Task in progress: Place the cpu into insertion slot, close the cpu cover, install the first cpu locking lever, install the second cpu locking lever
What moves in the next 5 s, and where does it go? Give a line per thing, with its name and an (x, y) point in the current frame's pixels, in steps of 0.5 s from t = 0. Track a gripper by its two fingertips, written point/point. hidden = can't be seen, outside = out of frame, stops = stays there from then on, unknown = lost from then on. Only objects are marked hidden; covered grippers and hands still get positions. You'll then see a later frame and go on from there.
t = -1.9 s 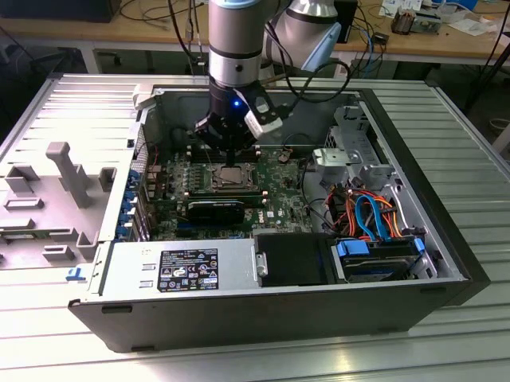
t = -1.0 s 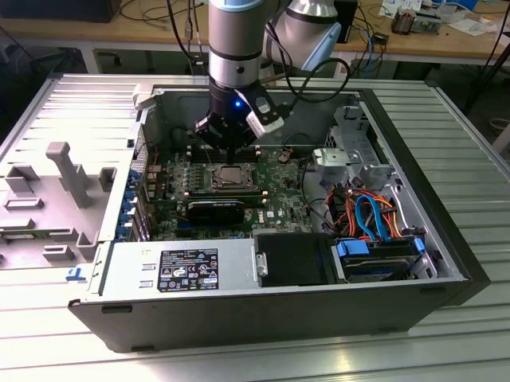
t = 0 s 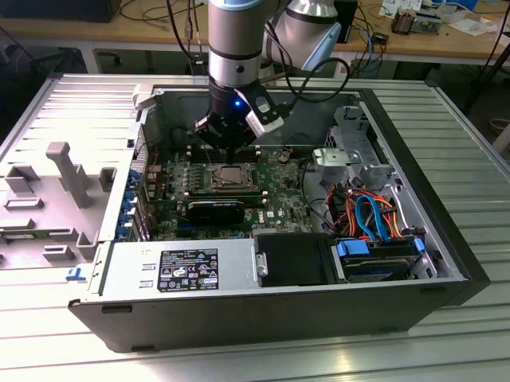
gripper: (230, 160)/(229, 161) (229, 160)/(229, 160) (228, 159)/(228, 159) (224, 158)/(223, 158) (217, 157)/(217, 157) (211, 156)/(211, 156) (202, 154)/(202, 154) (198, 148)/(198, 148) (197, 144)/(196, 144) stops

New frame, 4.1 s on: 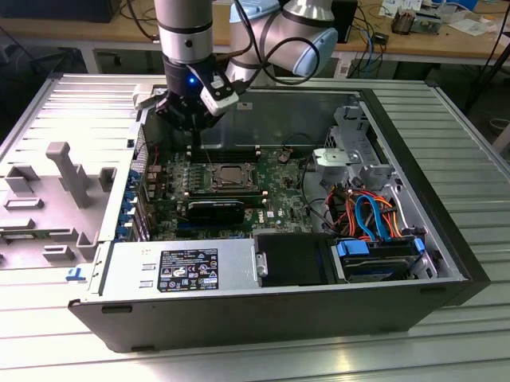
metal CPU locking lever: (208, 155) (209, 155) (211, 155) (213, 155) (214, 154) (224, 156) stops
gripper: (197, 143)/(196, 143) (197, 143)/(196, 143) (198, 143)/(198, 143) (203, 143)/(202, 143) (208, 143)/(207, 143) (212, 143)/(211, 143) (212, 146)/(212, 146) (212, 149)/(212, 149) (212, 152)/(212, 152) (212, 154)/(212, 154) (213, 158)/(212, 158)

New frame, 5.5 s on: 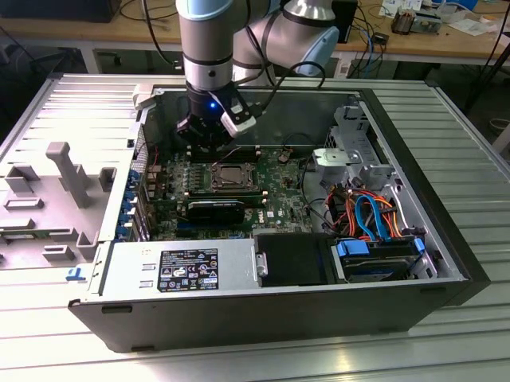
metal CPU locking lever: (226, 156) (227, 157) (228, 158) (229, 159) (229, 161) (230, 163) stops
gripper: (213, 159)/(212, 159) (213, 158)/(213, 158) (215, 160)/(215, 160) (219, 161)/(219, 161) (226, 162)/(225, 162) (230, 162)/(230, 162) (235, 162)/(235, 162) (240, 162)/(240, 162) (241, 163)/(241, 163) stops

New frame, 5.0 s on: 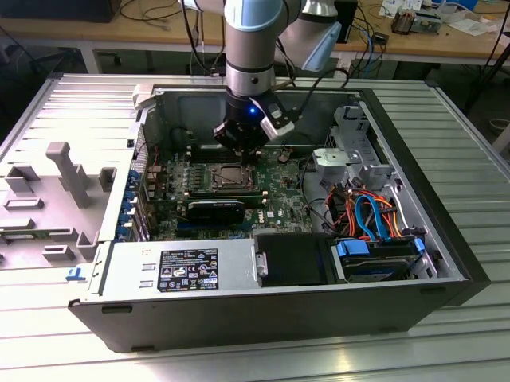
gripper: (244, 162)/(244, 162) (240, 162)/(239, 162) (232, 162)/(232, 162) (224, 162)/(223, 162) (222, 161)/(222, 161) (222, 161)/(222, 161) (223, 161)/(223, 161) (227, 161)/(227, 161) (232, 161)/(232, 161) (235, 161)/(235, 161) (237, 162)/(237, 162)

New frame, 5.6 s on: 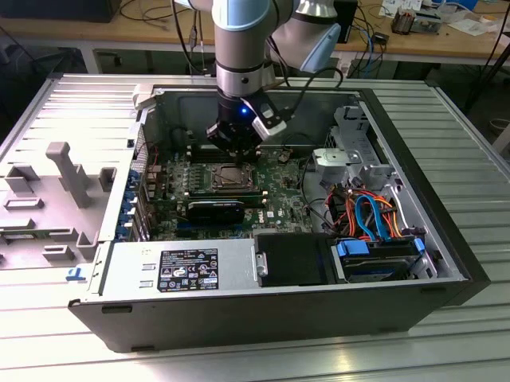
gripper: (239, 163)/(238, 163) (239, 163)/(239, 163) (234, 163)/(233, 163) (228, 163)/(228, 163) (226, 163)/(226, 163) (226, 163)/(225, 163) (225, 163)/(225, 163) (224, 163)/(224, 163) stops

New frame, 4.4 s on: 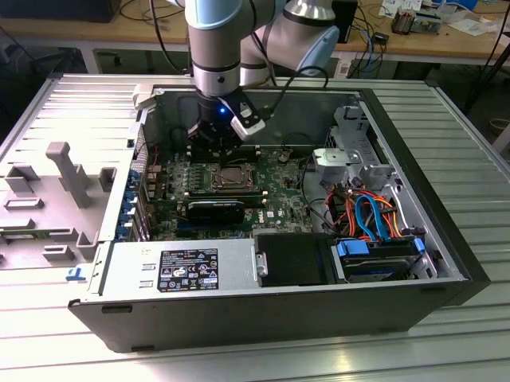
metal CPU locking lever: (230, 162) (230, 162) (229, 161) (229, 160) (228, 159) (225, 158) (222, 156) (221, 155) (225, 156) stops
gripper: (223, 163)/(223, 163) (221, 161)/(221, 161) (221, 161)/(221, 161) (222, 160)/(222, 160) (222, 160)/(221, 160) (218, 158)/(218, 158) (218, 154)/(217, 154) (218, 154)/(217, 154) (219, 151)/(218, 151) (215, 151)/(215, 151) (215, 154)/(215, 154)

